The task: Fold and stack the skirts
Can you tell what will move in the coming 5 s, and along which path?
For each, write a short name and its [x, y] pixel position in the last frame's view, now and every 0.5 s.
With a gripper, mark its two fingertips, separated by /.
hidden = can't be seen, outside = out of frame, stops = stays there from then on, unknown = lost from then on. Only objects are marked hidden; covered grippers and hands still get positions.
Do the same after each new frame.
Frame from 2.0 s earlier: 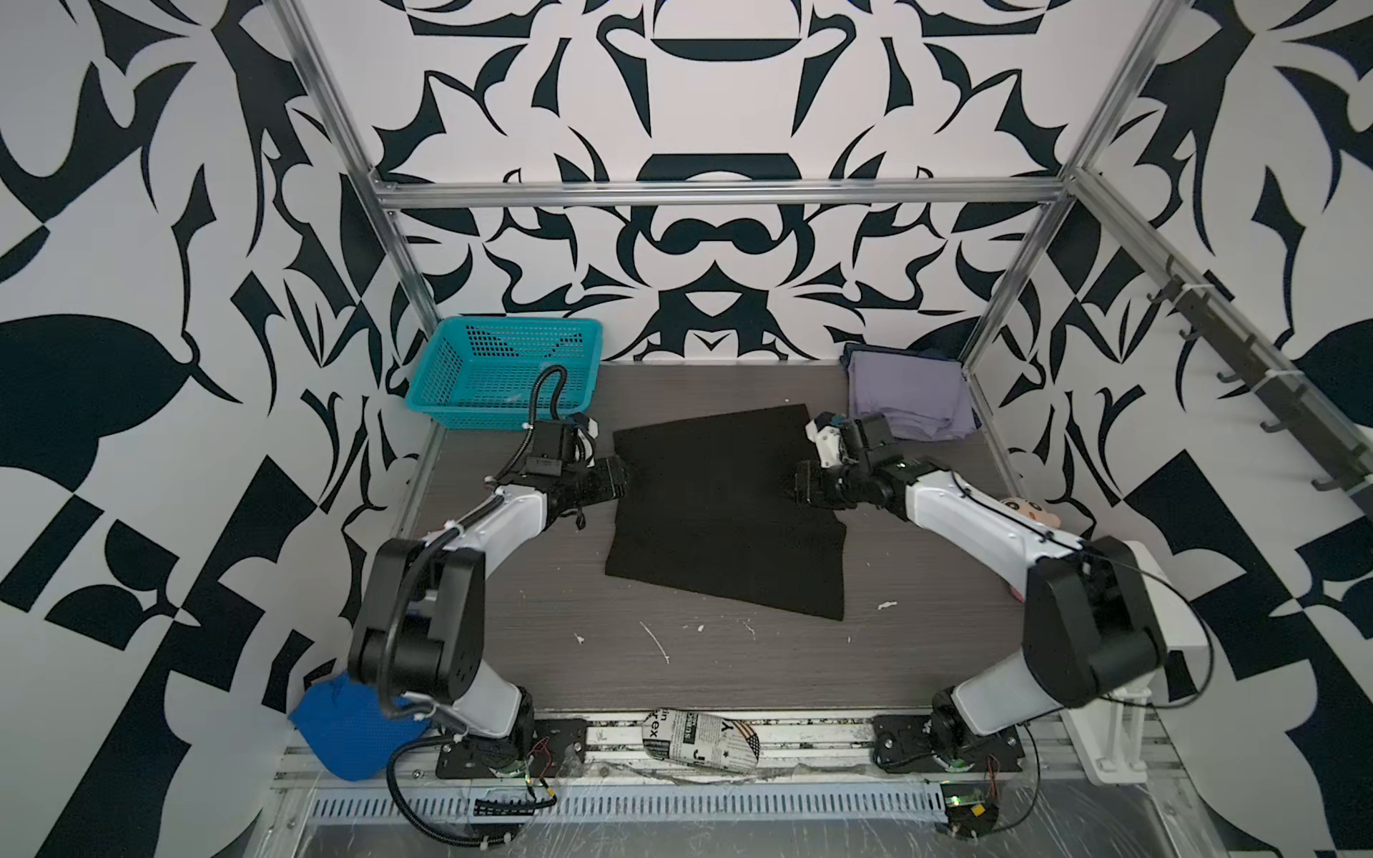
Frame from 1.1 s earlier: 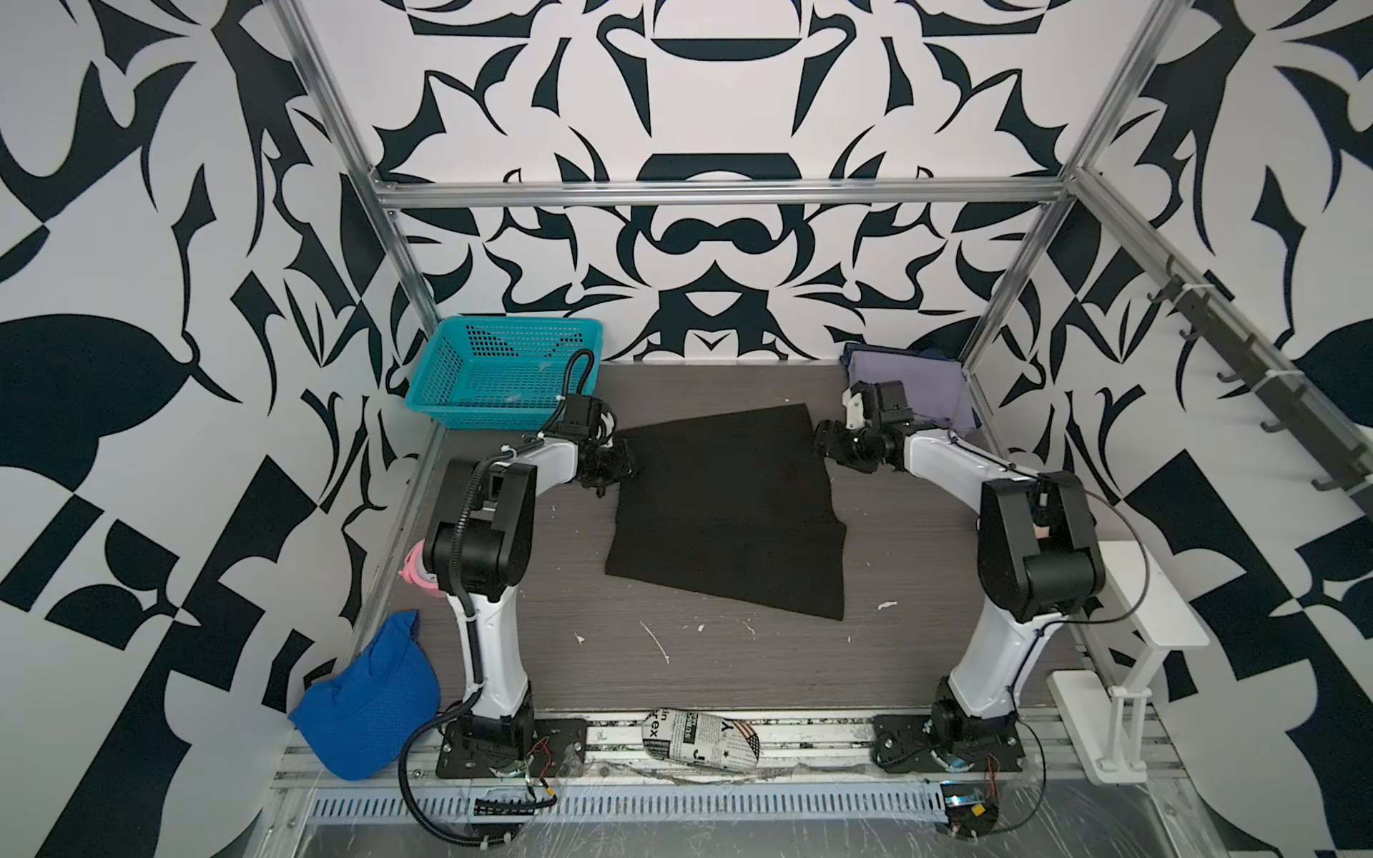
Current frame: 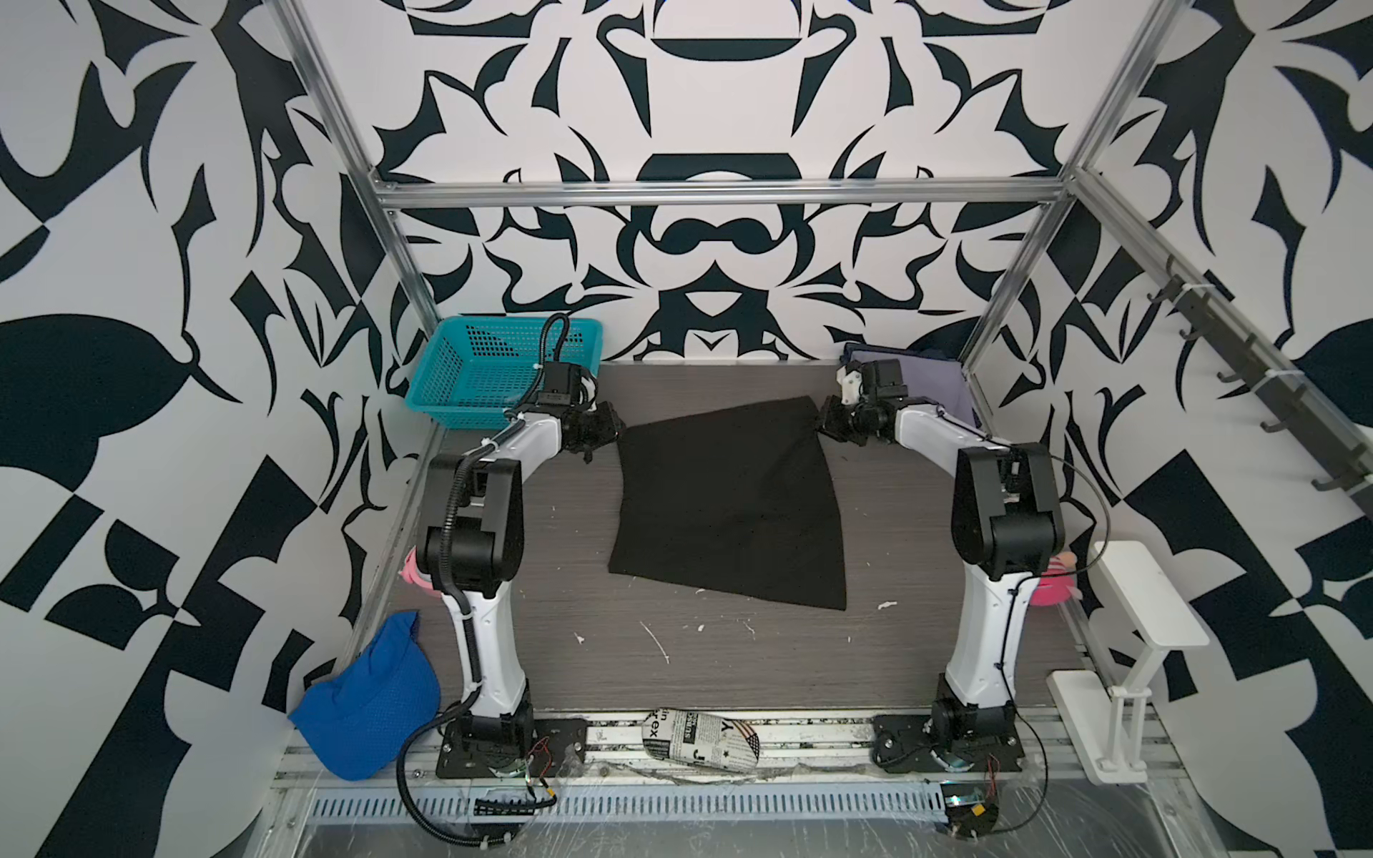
black skirt: [729, 502] [736, 500] [736, 500] [736, 500] [735, 498] [731, 490] [718, 476] [730, 489] [732, 464] [730, 479] [729, 506]
left gripper: [622, 433]/[618, 420] [622, 485]/[618, 468] [632, 530]/[626, 511] [638, 566]/[632, 547] [630, 565]/[626, 553] [622, 544]/[620, 536] [595, 472]/[592, 462] [587, 451]/[585, 441] [596, 404]/[594, 395] [601, 445]/[601, 429] [604, 510]/[607, 486]
right gripper: [820, 429]/[822, 414] [828, 440]/[832, 420] [844, 523]/[845, 499] [855, 590]/[855, 564] [850, 585]/[852, 568] [851, 549]/[853, 538] [868, 463]/[870, 454] [891, 441]/[893, 431] [889, 395]/[892, 384] [877, 438]/[874, 423] [863, 506]/[855, 486]

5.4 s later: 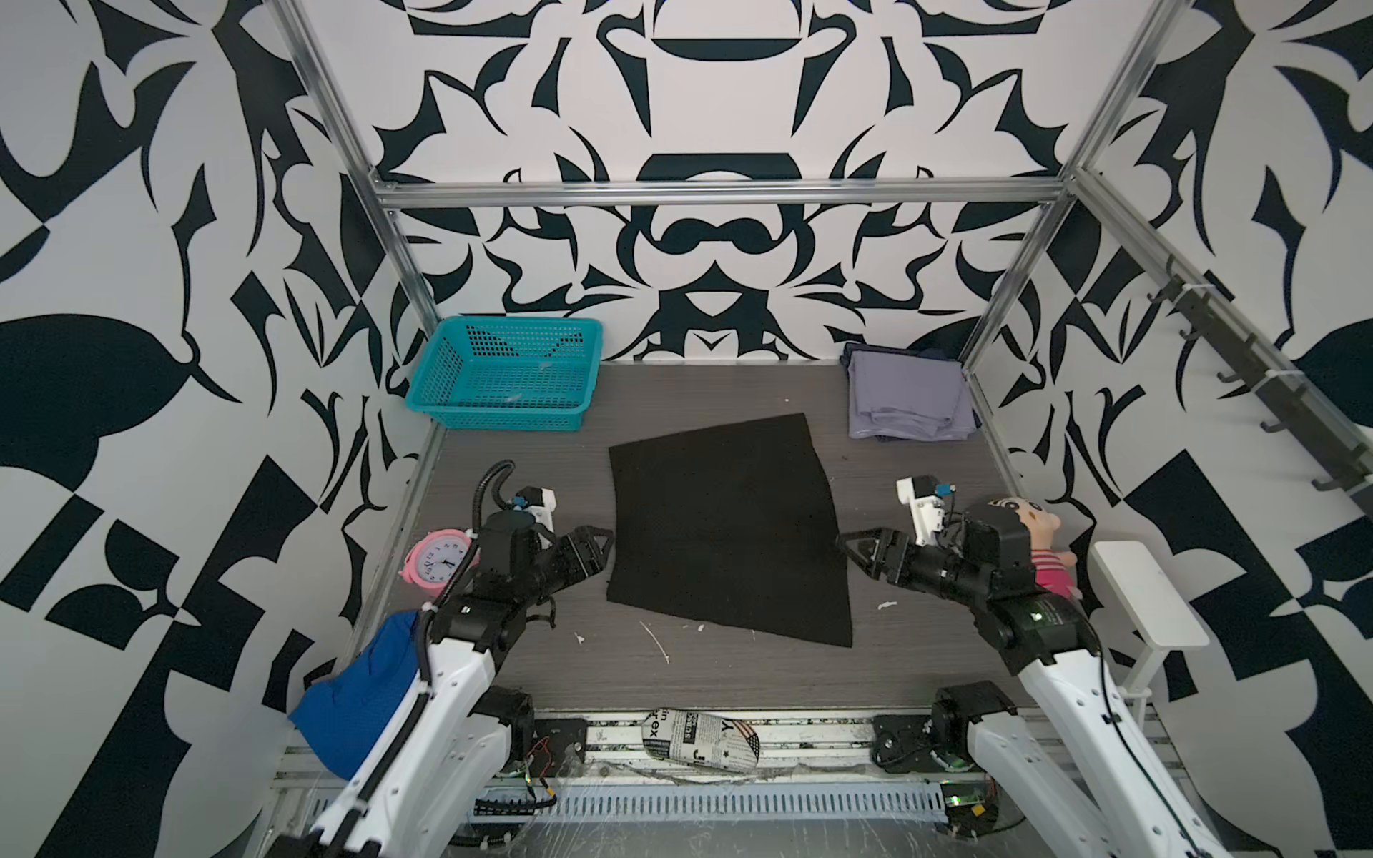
black skirt: [727, 528] [727, 528] [728, 526] [738, 506] [749, 490] [753, 488] [750, 491] [728, 504] [715, 511] [713, 505] [711, 497]
left gripper: [607, 562]/[611, 532] [622, 531]/[619, 510] [644, 521]/[638, 500] [619, 486]/[616, 469] [633, 517]/[629, 500] [657, 550]/[653, 535] [660, 568]/[656, 556] [632, 578]/[628, 565] [617, 581]/[614, 570] [612, 574]/[610, 563] [607, 562]/[605, 552]
right gripper: [852, 560]/[839, 536] [829, 524]/[827, 499] [797, 517]/[795, 496] [794, 474]/[794, 454] [830, 476]/[831, 455] [866, 513]/[863, 492] [890, 546]/[878, 523] [876, 579]/[858, 552] [848, 598]/[841, 577] [845, 567]/[844, 552] [848, 519]/[850, 507]

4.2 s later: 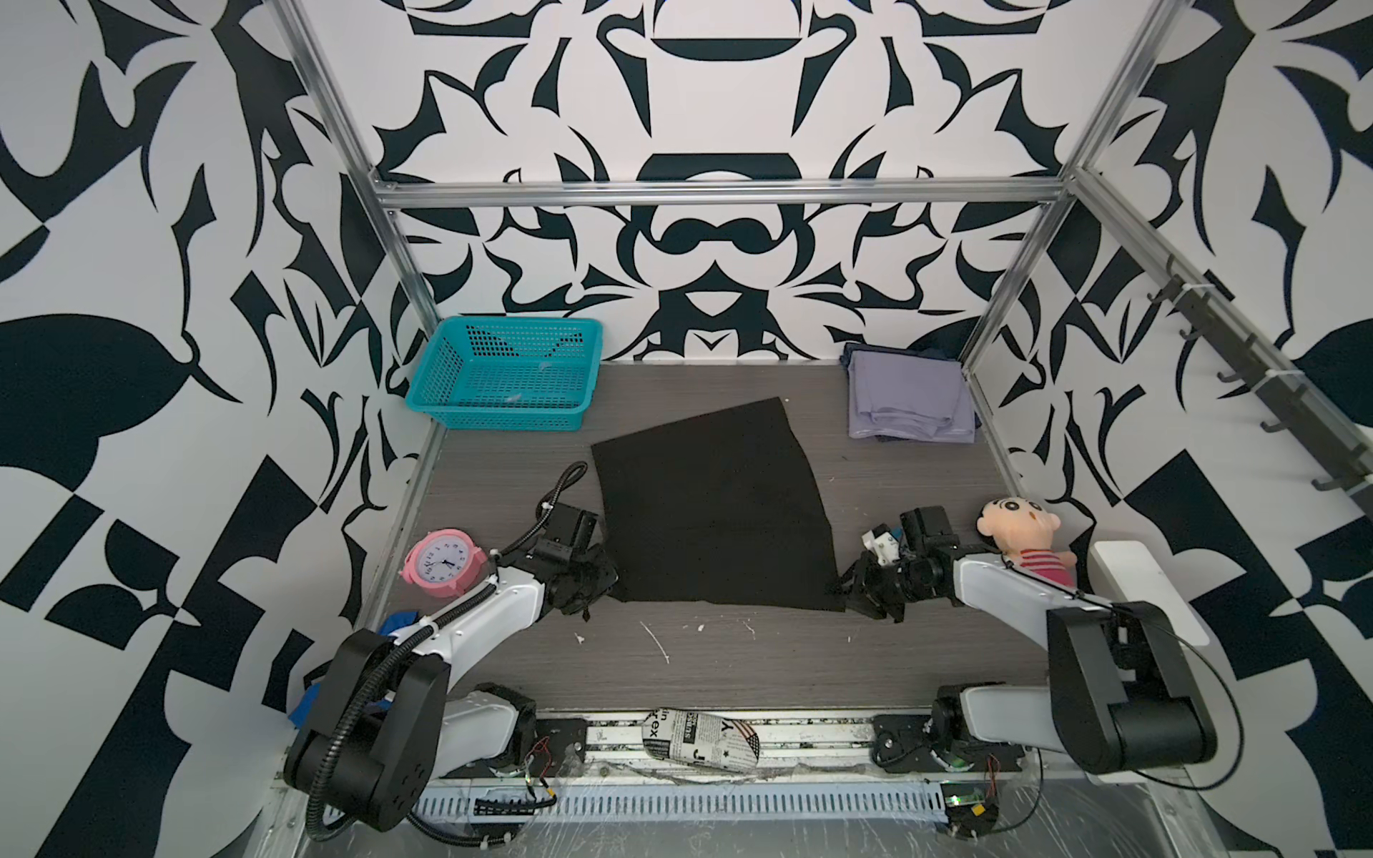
black skirt: [714, 511] [712, 502] [710, 493] [714, 472] [712, 461] [708, 461] [706, 461] [708, 459] [708, 459] [718, 493] [719, 495]
left gripper: [616, 581]/[614, 571] [610, 569]/[608, 559] [605, 558]/[603, 547] [601, 483]/[598, 472] [596, 457]/[592, 446] [596, 457]/[590, 436] [601, 458]/[593, 431] [614, 467]/[608, 444] [618, 508]/[615, 484] [596, 521]/[592, 501] [606, 499]/[598, 472]
right gripper: [843, 596]/[841, 579] [846, 548]/[846, 534] [850, 500]/[852, 489] [807, 408]/[809, 399] [798, 390]/[800, 382] [783, 384]/[790, 366] [769, 384]/[777, 361] [762, 405]/[764, 383] [766, 456]/[766, 432] [788, 517]/[788, 496] [787, 483]/[789, 462]

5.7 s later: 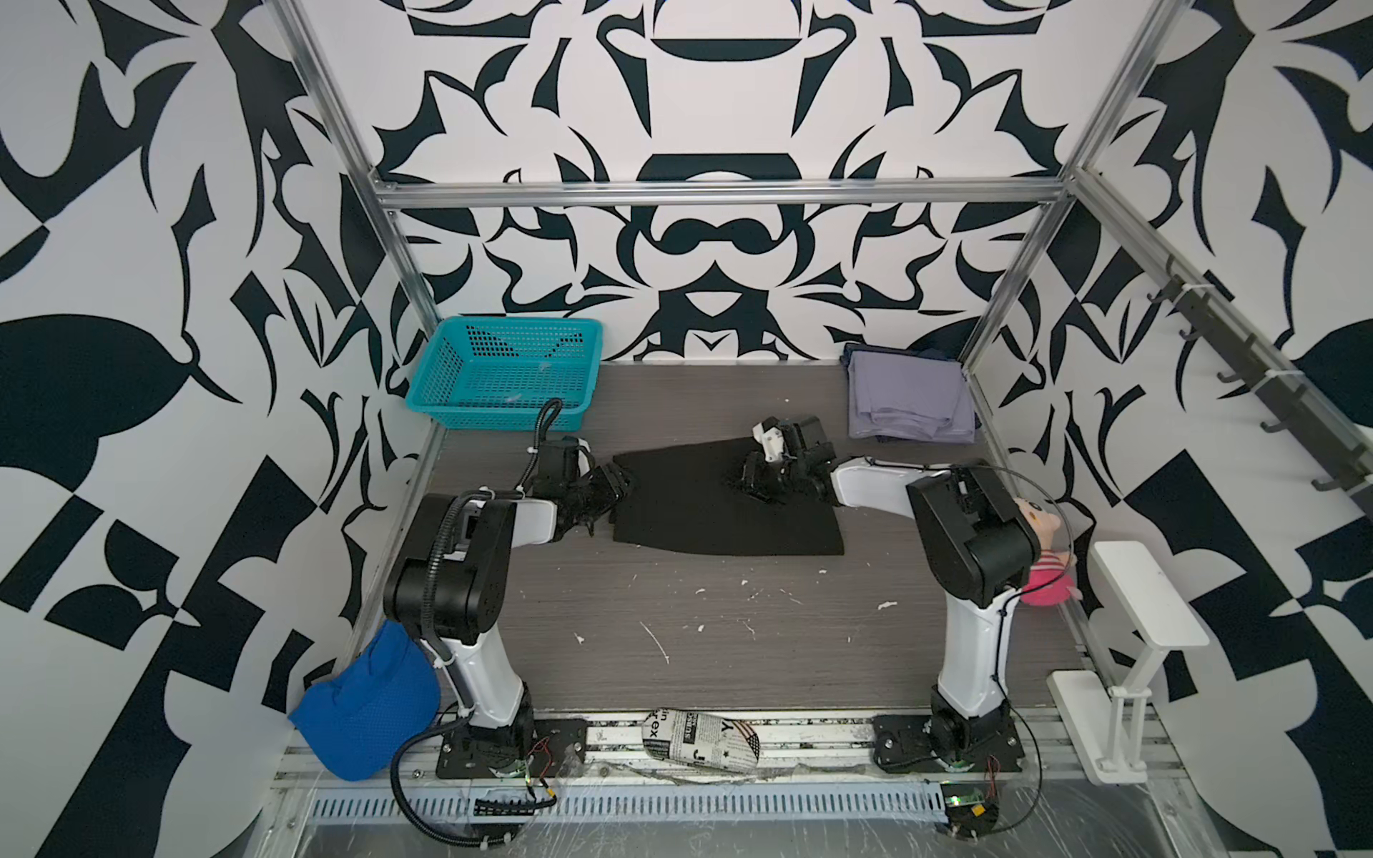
left gripper: [626, 493]/[618, 468] [631, 502]/[624, 480] [611, 511]/[607, 491] [607, 491]/[603, 476] [671, 467]/[667, 456] [722, 463]/[717, 454] [762, 474]/[758, 464] [759, 474]/[754, 465] [762, 472]/[756, 466] [790, 474]/[784, 467] [794, 484]/[787, 478]
right gripper: [742, 487]/[747, 465] [725, 491]/[727, 470] [736, 478]/[738, 457] [742, 485]/[744, 465] [738, 485]/[741, 467] [747, 488]/[750, 470] [764, 492]/[767, 473] [795, 495]/[796, 474] [812, 497]/[813, 476] stops

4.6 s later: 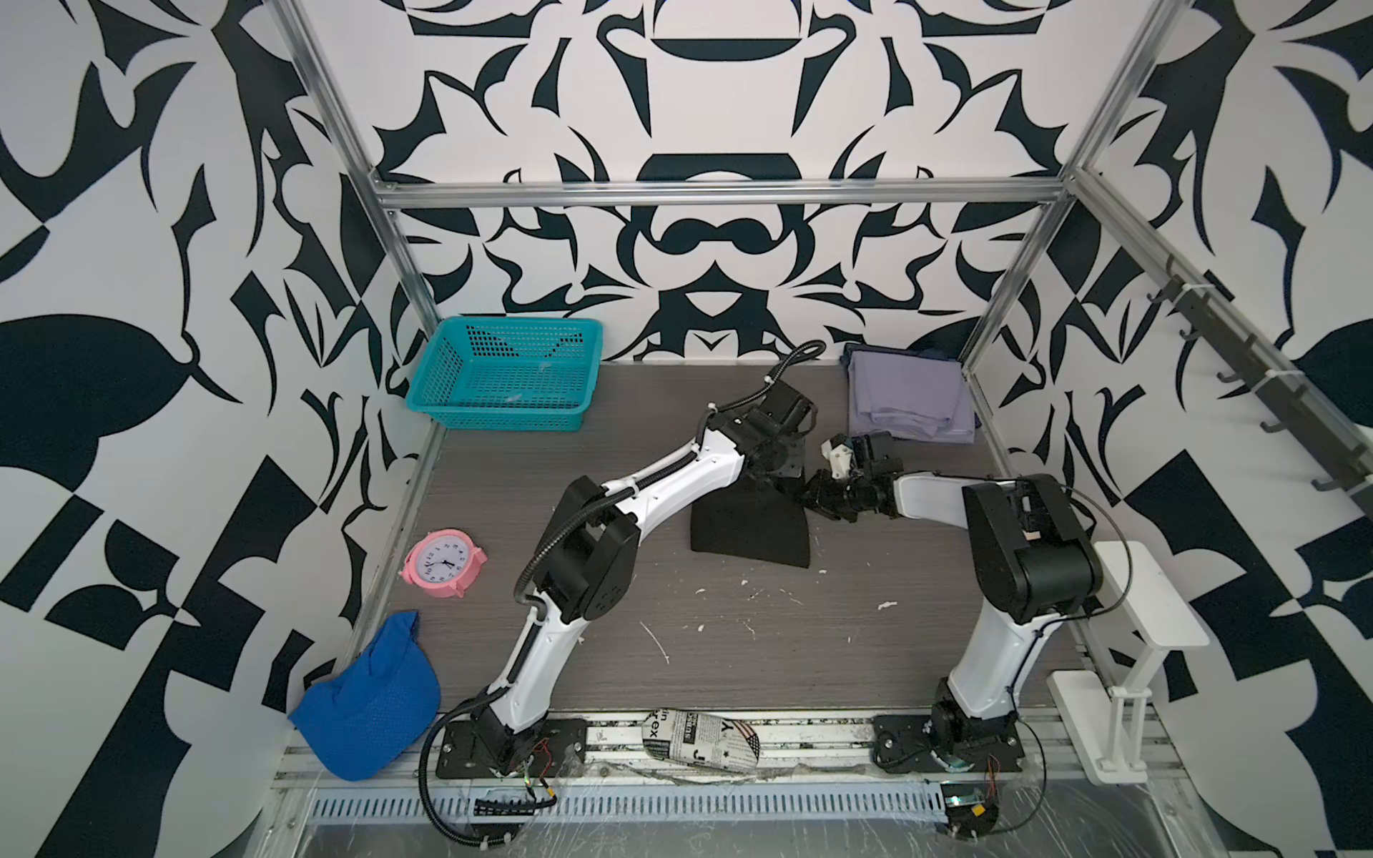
left gripper: [796, 474]/[789, 468] [794, 487]/[786, 480] [776, 484]/[779, 457] [753, 520]/[757, 496] [734, 533]/[738, 510] [714, 540]/[716, 518] [711, 542]/[713, 520] [720, 540]/[722, 518] stops

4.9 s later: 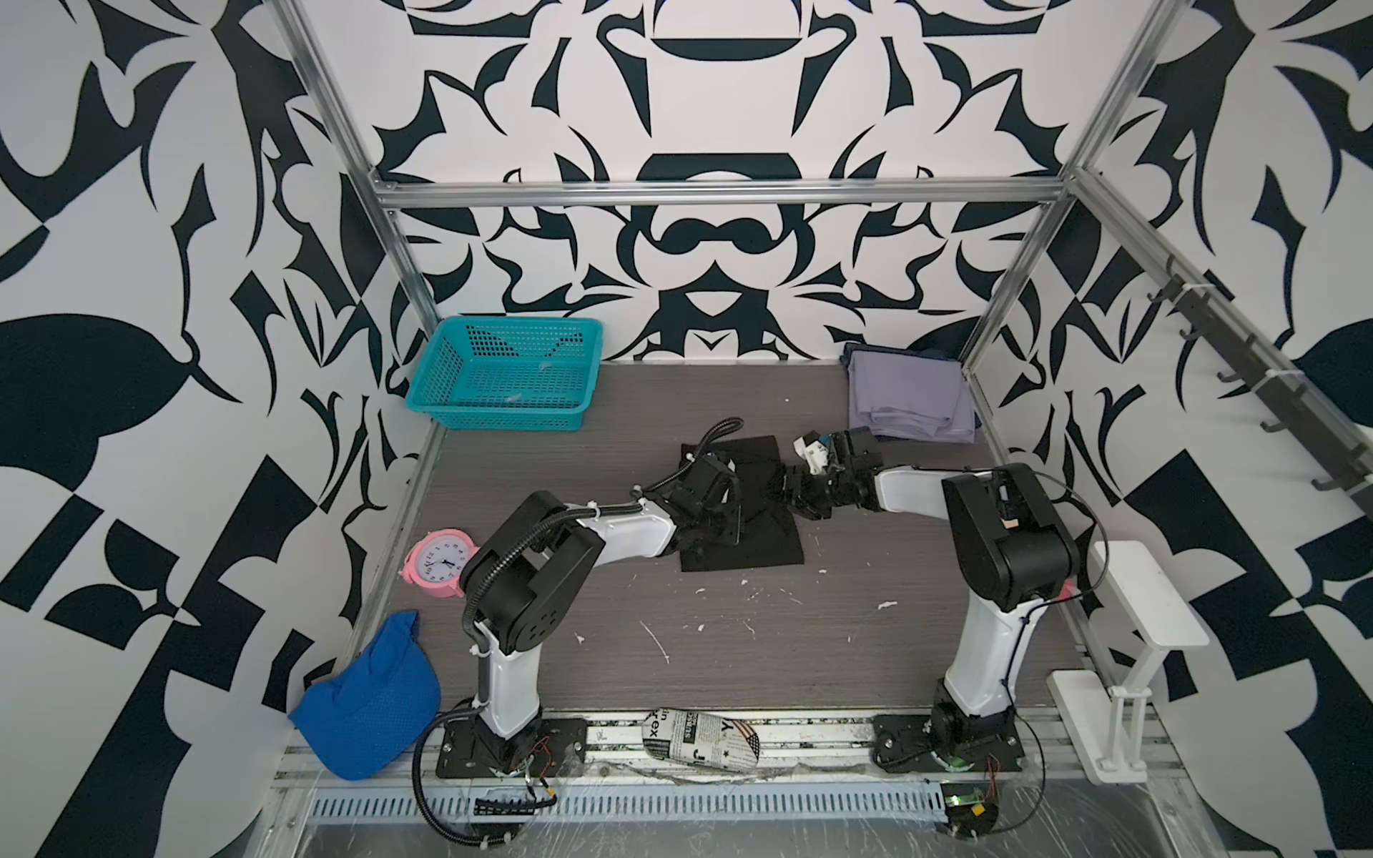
black skirt: [738, 504] [771, 462] [804, 420] [836, 387] [868, 368] [899, 349] [913, 354] [916, 371] stops
left gripper: [734, 541]/[736, 517] [711, 535]/[714, 504] [689, 529]/[691, 491] [675, 527]/[677, 484] [671, 530]/[674, 487] [668, 533]/[671, 490] [668, 536]/[670, 493] [670, 538]/[672, 495] [670, 535]/[672, 492] [654, 528]/[653, 486] [599, 511]/[584, 470]
right gripper: [783, 498]/[785, 478] [811, 460]/[814, 444] [839, 422]/[843, 409] [865, 390]/[870, 379] [889, 367]/[894, 356] [913, 344]/[917, 333] [919, 354]/[923, 342] [926, 372]/[931, 359] [963, 351]/[970, 337] [907, 408]/[916, 387] [892, 440]/[905, 414]

